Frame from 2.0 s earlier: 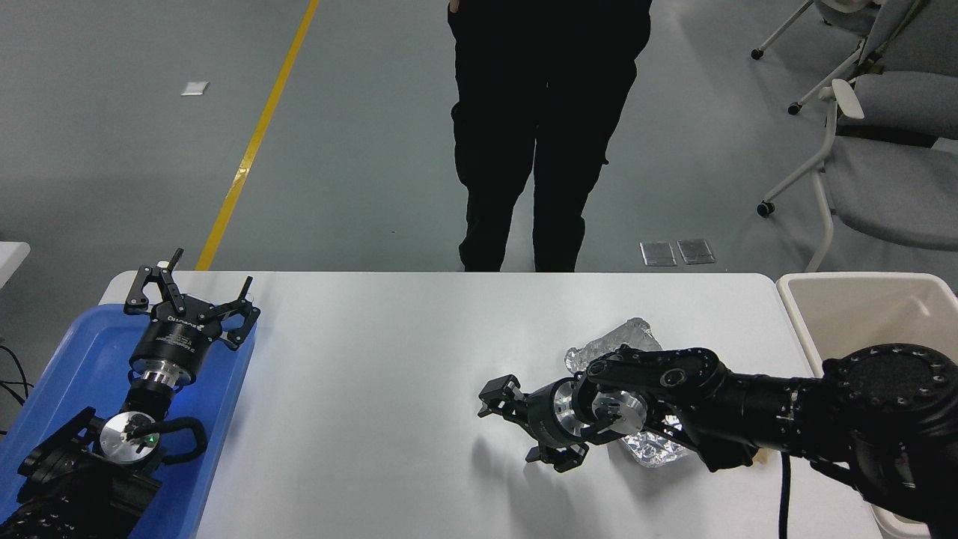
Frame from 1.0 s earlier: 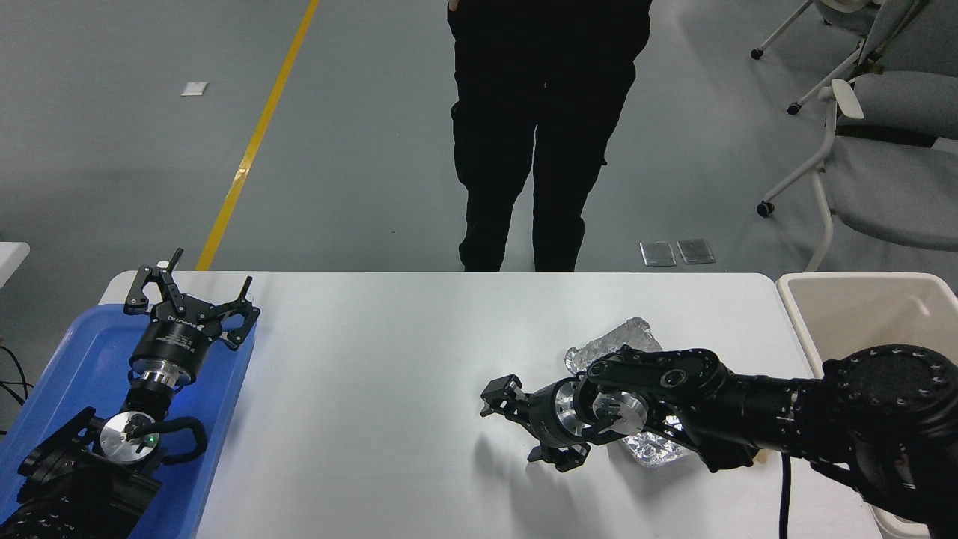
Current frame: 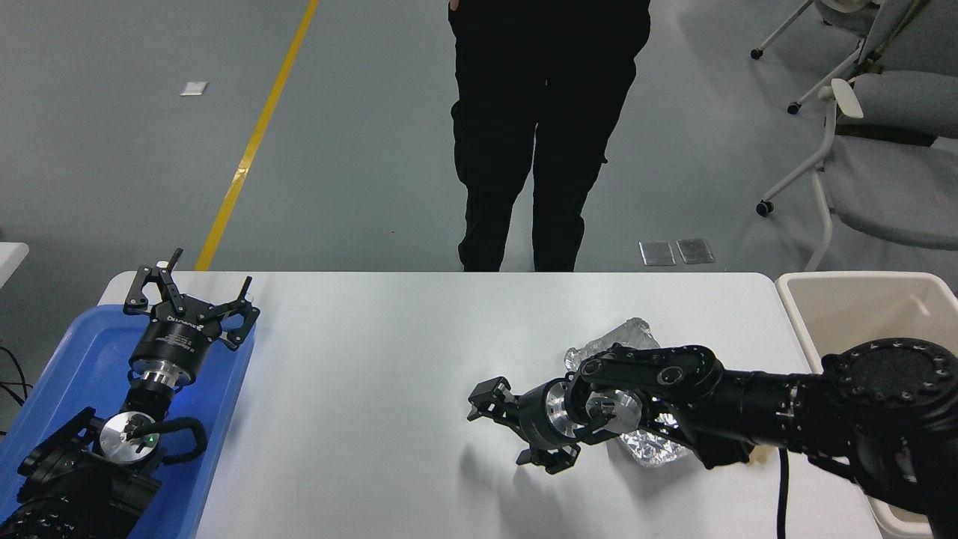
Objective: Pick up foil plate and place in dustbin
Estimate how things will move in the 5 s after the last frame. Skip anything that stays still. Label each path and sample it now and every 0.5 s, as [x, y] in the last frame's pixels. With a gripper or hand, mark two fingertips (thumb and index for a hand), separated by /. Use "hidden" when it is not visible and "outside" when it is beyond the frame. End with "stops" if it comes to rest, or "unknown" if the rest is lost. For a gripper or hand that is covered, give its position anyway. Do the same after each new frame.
robot's right gripper: [478, 417]/[522, 459] [461, 418]/[517, 447] [583, 334]/[649, 350] [661, 261]/[739, 274] [671, 203]/[749, 223] [691, 253]/[764, 266] [681, 353]/[740, 340] [651, 395]/[691, 375] [643, 379]/[680, 359] [654, 362]/[692, 342] [671, 369]/[675, 367]

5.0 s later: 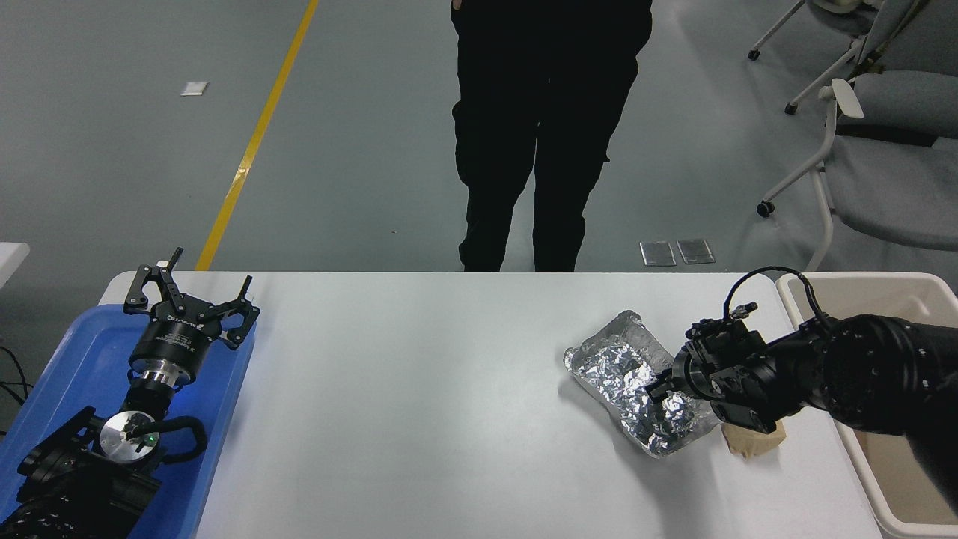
silver foil tray: [641, 385] [644, 379] [645, 370] [645, 316] [636, 276] [708, 233] [871, 222] [948, 287] [939, 359] [936, 380] [896, 432]
human hand: outside outside outside outside outside outside outside outside [516, 10]/[510, 19] [519, 46]/[513, 57] outside
robot's right gripper: [670, 369]/[675, 366] [676, 386]/[676, 386] [686, 374]/[686, 374] [688, 336]/[688, 336] [670, 294]/[670, 294] [716, 259]/[716, 259] [934, 248]/[934, 248] outside outside outside outside

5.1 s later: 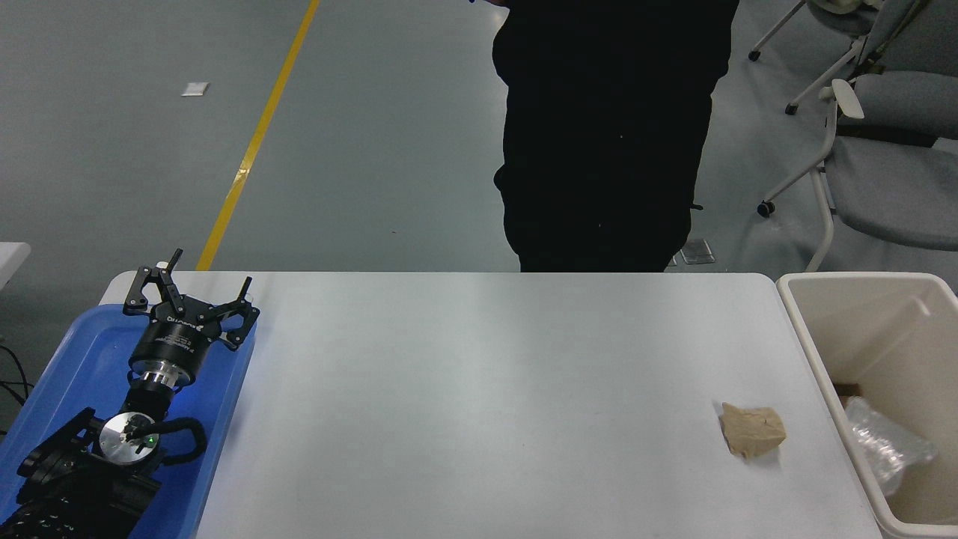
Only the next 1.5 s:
silver foil tray: [886, 445] [864, 436] [870, 459] [873, 461]
robot's right gripper: outside outside [909, 301]/outside [767, 273]/[843, 302]

